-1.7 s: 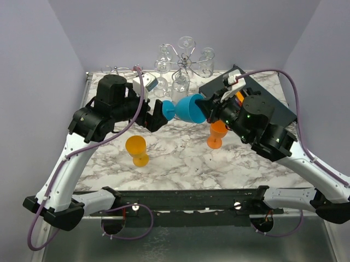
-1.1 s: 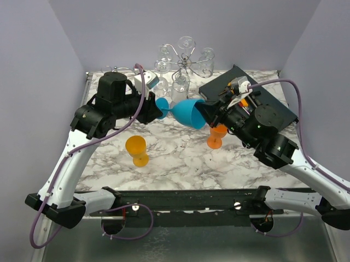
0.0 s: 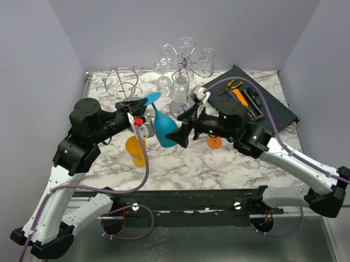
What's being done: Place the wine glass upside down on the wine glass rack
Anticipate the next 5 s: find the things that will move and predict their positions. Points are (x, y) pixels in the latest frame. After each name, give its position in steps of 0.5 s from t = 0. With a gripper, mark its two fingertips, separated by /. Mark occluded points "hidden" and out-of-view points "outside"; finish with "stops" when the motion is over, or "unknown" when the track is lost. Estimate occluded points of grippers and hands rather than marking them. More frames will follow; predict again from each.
blue wine glass: (163, 123) (163, 122) (171, 112) (205, 86) (221, 79) (216, 83) (210, 85) (207, 88) (208, 89) (203, 86) (202, 86)
robot's left gripper: (149, 101)/(149, 101) (151, 102)/(151, 102) (149, 89)/(156, 114) (135, 71)/(152, 96) (130, 65)/(152, 87) (129, 79)/(149, 98) (129, 85)/(148, 104) (129, 85)/(148, 104) (129, 84)/(148, 104) (128, 85)/(147, 104) (125, 83)/(146, 100)
robot's right gripper: (166, 135)/(177, 118) (158, 140)/(166, 125) (165, 128)/(174, 117) (200, 89)/(214, 82) (219, 92)/(233, 88) (209, 94)/(221, 88) (203, 97)/(213, 90) (200, 100)/(209, 92) (203, 101)/(213, 94) (200, 104)/(215, 95) (208, 103)/(224, 94)

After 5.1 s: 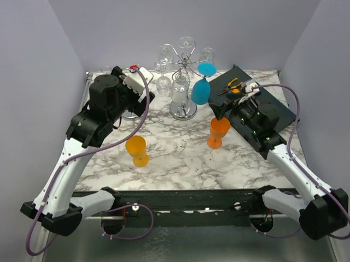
chrome ring-top glass rack: (125, 93) (125, 93) (125, 93) (126, 94) (126, 96) (130, 106) (127, 115) (125, 118) stops
robot's left gripper: (125, 81)/(145, 97) (91, 65)/(115, 71) (103, 70)/(121, 74) (117, 70)/(123, 71) (119, 72)/(121, 73) (124, 82)/(127, 82) (122, 97)/(125, 98) (113, 92)/(134, 97) (121, 125)/(137, 136) (122, 138)/(134, 147) (126, 142)/(131, 147)
robot's right gripper: (210, 103)/(226, 94) (214, 104)/(228, 97) (211, 110)/(225, 104) (214, 112)/(226, 107) (215, 112)/(225, 108) (215, 114)/(224, 110) (215, 115)/(223, 111) stops

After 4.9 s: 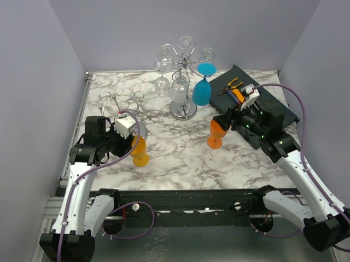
yellow wine glass: (137, 150) (139, 149) (143, 141) (150, 123) (150, 122) (156, 117) (170, 124) (153, 148) (148, 153) (152, 155) (154, 145)
robot's left gripper: (124, 141)/(132, 148) (129, 148)/(129, 148) (137, 131)/(137, 131) (139, 113)/(139, 113) (138, 114)/(138, 114) (133, 112)/(146, 141) (135, 116)/(146, 144) (142, 100)/(149, 120) (146, 116)/(149, 129) (146, 117)/(149, 130) (144, 122)/(144, 122)
robot's right gripper: (214, 117)/(223, 113) (212, 118)/(220, 114) (199, 110)/(207, 103) (175, 115)/(181, 106) (169, 112)/(170, 110) (176, 100)/(176, 100) (188, 102)/(188, 102) (162, 120)/(162, 120) (154, 124)/(154, 124) (151, 124)/(151, 124) (155, 132)/(156, 112)

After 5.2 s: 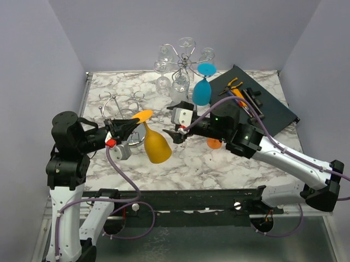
yellow wine glass: (154, 140) (119, 141) (97, 144) (95, 136) (96, 132) (99, 131) (103, 128) (106, 127) (107, 129) stops
orange wine glass: (218, 132) (218, 132) (218, 132) (218, 132) (218, 132) (218, 132) (218, 132) (218, 132) (218, 132) (218, 132) (210, 128)
robot's left gripper: (141, 121)/(141, 121) (113, 121)/(113, 122) (100, 133)/(100, 133) (96, 123)/(96, 123) (95, 119)/(95, 119) (102, 118)/(102, 118) (107, 112)/(108, 123) (109, 103)/(118, 124) (113, 97)/(132, 115) (114, 99)/(135, 115) (116, 104)/(136, 121)
robot's right gripper: (162, 129)/(166, 109) (178, 116)/(189, 98) (181, 118)/(191, 101) (185, 120)/(195, 103) (185, 120)/(196, 103) (186, 120)/(196, 103) (186, 120)/(198, 103) (186, 123)/(199, 105) (199, 124)/(215, 114) (205, 135)/(219, 127) (207, 130)/(218, 125)

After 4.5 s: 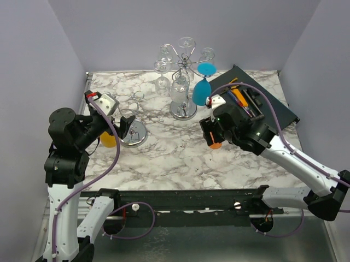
orange wine glass: (218, 132) (210, 128) (202, 125) (194, 121) (185, 118) (176, 114) (167, 116) (160, 126) (152, 132) (143, 138) (140, 138)
robot's left gripper: (114, 99)/(135, 115) (116, 105)/(136, 122) (120, 109)/(139, 126) (128, 111)/(144, 127) (136, 113)/(150, 125) (140, 110)/(151, 118) (145, 110)/(145, 110) (140, 107)/(140, 107) (139, 125)/(139, 125) stops
robot's right gripper: (205, 135)/(218, 128) (207, 131)/(216, 126) (207, 129)/(207, 129) (200, 122)/(200, 122) (189, 114)/(189, 114) (182, 112)/(182, 112) (176, 120)/(177, 116) (189, 136)/(194, 119) (198, 130)/(209, 114) stops

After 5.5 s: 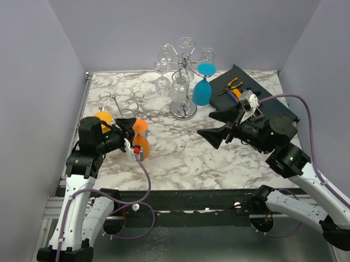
orange wine glass: (140, 140) (139, 144) (150, 144) (153, 135) (151, 138) (151, 138) (150, 139) (148, 137) (149, 136) (143, 134) (141, 129)
robot's left gripper: (136, 120)/(137, 130) (134, 118)/(135, 130) (132, 123)/(133, 128) (126, 108)/(135, 124) (124, 106)/(136, 120) (120, 107)/(134, 121) (119, 109)/(133, 123) (118, 111)/(132, 125) (118, 112)/(132, 126) (118, 114)/(132, 128) (118, 114)/(132, 129)
robot's right gripper: (198, 130)/(209, 114) (198, 131)/(209, 115) (198, 132)/(208, 116) (178, 149)/(187, 137) (163, 135)/(172, 126) (153, 127)/(160, 123) (148, 131)/(153, 129) (148, 132)/(148, 132) (151, 132)/(151, 132) (145, 127)/(145, 127) (144, 122)/(144, 122)

